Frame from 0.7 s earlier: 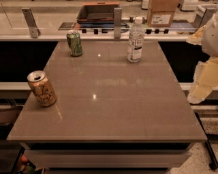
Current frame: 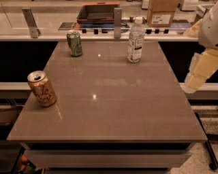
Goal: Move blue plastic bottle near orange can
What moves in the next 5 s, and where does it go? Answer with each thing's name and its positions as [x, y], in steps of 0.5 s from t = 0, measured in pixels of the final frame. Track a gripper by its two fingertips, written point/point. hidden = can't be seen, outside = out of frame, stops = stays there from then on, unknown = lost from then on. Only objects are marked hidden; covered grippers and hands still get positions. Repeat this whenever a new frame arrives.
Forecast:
robot gripper with yellow fingers: [187, 90]/[183, 34] [177, 77]/[183, 27] [164, 66]/[179, 22] [150, 58]/[171, 23] [140, 54]/[165, 24] [134, 52]/[159, 26] [130, 49]/[154, 27] [127, 46]/[148, 27] [124, 42]/[141, 27] [126, 40]/[131, 31] [126, 39]/[130, 32]

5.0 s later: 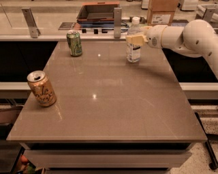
clear plastic water bottle: [134, 41] [134, 40] [134, 39] [131, 36] [128, 34] [117, 40] [105, 50] [94, 59] [87, 67] [80, 75] [77, 79]
robot gripper with yellow fingers: [126, 39]/[130, 32] [126, 38]/[129, 30] [126, 37]/[129, 29] [122, 34]/[127, 26] [119, 32]/[124, 23] [108, 39]/[113, 29] [93, 49]/[100, 38] [82, 58]/[89, 46] [74, 66]/[81, 53] [67, 74]/[74, 61] [63, 79]/[70, 65]

